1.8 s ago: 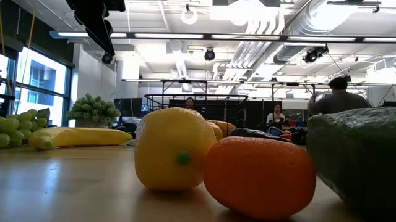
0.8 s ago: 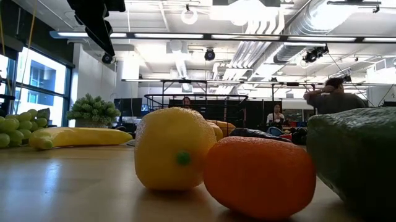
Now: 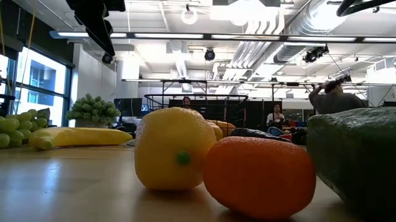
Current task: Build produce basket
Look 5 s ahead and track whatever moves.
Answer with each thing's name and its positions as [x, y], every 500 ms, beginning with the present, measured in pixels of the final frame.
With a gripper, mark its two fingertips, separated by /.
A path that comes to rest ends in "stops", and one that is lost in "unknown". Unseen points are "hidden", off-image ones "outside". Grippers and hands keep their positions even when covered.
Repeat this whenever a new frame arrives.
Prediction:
small yellow lemon: hidden hidden hidden hidden [233, 65] [220, 71] [217, 84] [217, 98] [219, 106] [221, 114] [222, 121]
robot's left gripper: [113, 55]/[109, 47] [113, 55]/[109, 47] [113, 55]/[109, 48] [113, 55]/[110, 48] [113, 55]/[110, 48] [112, 56]/[111, 49] [116, 55]/[120, 50] [131, 46]/[138, 40] [144, 53]/[152, 47] [162, 68]/[169, 64] [170, 70]/[172, 68]
robot's right gripper: outside outside outside [299, 70]/[315, 73] [234, 66]/[243, 67] [219, 70]/[224, 71] [218, 77]/[221, 78] [219, 102]/[222, 102] [223, 116]/[226, 115] [225, 116]/[229, 114] [220, 105]/[226, 106]

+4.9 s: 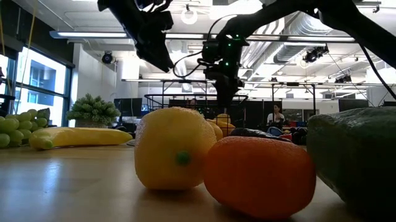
yellow-orange mango: [202, 133] [202, 133] [202, 133] [202, 133] [202, 133] [207, 132] [210, 115] [209, 88] [208, 62] [205, 73] [202, 83]
robot's left gripper: [168, 71]/[172, 68] [173, 69]/[169, 69] [179, 64]/[169, 65] [193, 84]/[178, 88] [202, 111]/[184, 118] [205, 135]/[187, 146] [198, 139]/[190, 144] [202, 104]/[199, 105] [204, 71]/[205, 72] [193, 80]/[195, 81] [195, 95]/[197, 94]
robot's right gripper: [221, 106]/[227, 106] [216, 91]/[226, 94] [216, 67]/[227, 71] [227, 60]/[239, 63] [230, 58]/[244, 60] [231, 58]/[245, 60] [232, 58]/[245, 60] [241, 39]/[252, 41] [264, 41]/[275, 42] [263, 46]/[274, 52] [259, 47]/[270, 54]

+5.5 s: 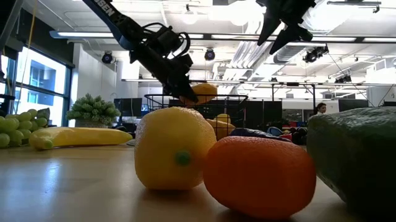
yellow-orange mango: [199, 94] [207, 116] stops
robot's left gripper: [194, 103]/[197, 101] [192, 104]/[196, 103] [191, 89]/[195, 87] [183, 61]/[185, 57] [175, 43]/[175, 37] [169, 41]/[166, 32] [168, 39]/[166, 28] [168, 39]/[167, 28] [168, 39]/[167, 28] [161, 45]/[159, 37] [154, 60]/[149, 53]
robot's right gripper: [259, 46]/[269, 54] [262, 48]/[272, 55] [270, 51]/[281, 59] [290, 44]/[302, 55] [321, 29]/[330, 45] outside/[392, 37] outside outside outside outside outside/[385, 103]

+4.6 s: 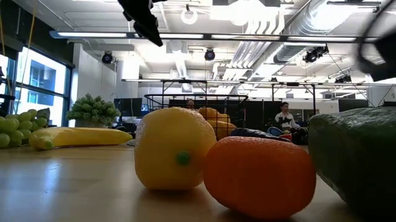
green lime: hidden [334, 80] [264, 72] [223, 71] [221, 73] [224, 89] [228, 108] [230, 117] stops
robot's left gripper: [161, 45]/[158, 37] [152, 64]/[147, 57] [155, 71]/[151, 63] [160, 70]/[157, 62] [159, 70]/[157, 61] [162, 69]/[162, 59] [164, 68]/[164, 58] [164, 68]/[164, 58] [164, 68]/[163, 56] [163, 55]/[151, 41] [165, 21]/[139, 0]
robot's right gripper: outside [366, 89]/[356, 95] [252, 69]/[258, 77] [216, 70]/[222, 75] [216, 74]/[221, 76] [222, 91]/[226, 91] [222, 101]/[227, 100] [223, 97]/[230, 97] [222, 85]/[232, 87] [212, 72]/[225, 78] [215, 50]/[231, 56]

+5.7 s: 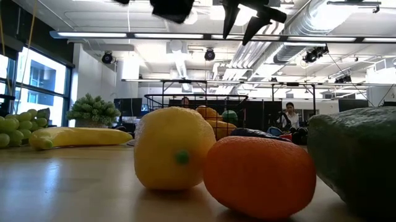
yellow lemon with green stem: [175, 149] [175, 149] [175, 149] [175, 149] [176, 148] [180, 143] [194, 121] [202, 102] [206, 86] [206, 77] [203, 77]
orange tangerine: [260, 178] [260, 178] [260, 178] [260, 178] [262, 178] [265, 178] [267, 178] stops
robot's left gripper: [189, 17]/outside [203, 61]/[140, 47] [213, 91]/[136, 80] [216, 99]/[136, 95] [213, 139]/[129, 146] [217, 152]/[153, 165] [203, 143]/[174, 148] [218, 97]/[209, 96] [213, 81]/[212, 81] [204, 80]/[206, 81] [200, 76]/[204, 76]
robot's right gripper: [226, 38]/[243, 44] [227, 38]/[244, 44] [227, 38]/[245, 44] [227, 36]/[245, 43] [227, 36]/[245, 43] [227, 36]/[245, 43] [232, 39]/[249, 43] [236, 46]/[251, 48] [236, 53]/[249, 52] [240, 58]/[251, 56] [237, 59]/[249, 59]

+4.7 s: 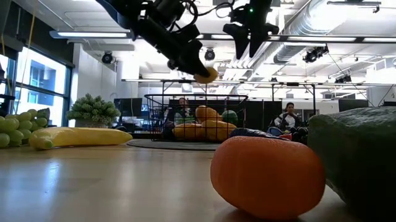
yellow lemon with green stem: [205, 75] [202, 79] [201, 98] [204, 107] hidden hidden hidden hidden hidden hidden hidden
robot's left gripper: [203, 76]/[207, 76] [200, 80]/[204, 80] [198, 97]/[203, 98] [199, 107]/[204, 107] [196, 106]/[203, 107] [186, 80]/[193, 81] [170, 59]/[176, 54] [160, 48]/[158, 36] [143, 41]/[131, 25] stops
robot's right gripper: [239, 59]/[250, 57] [235, 59]/[248, 60] [233, 59]/[247, 62] [229, 56]/[244, 61] [224, 50]/[239, 58] [222, 44]/[236, 53] [222, 29]/[232, 43] outside/[233, 17] outside/[258, 8] outside/[312, 11] [308, 34]/[373, 68]

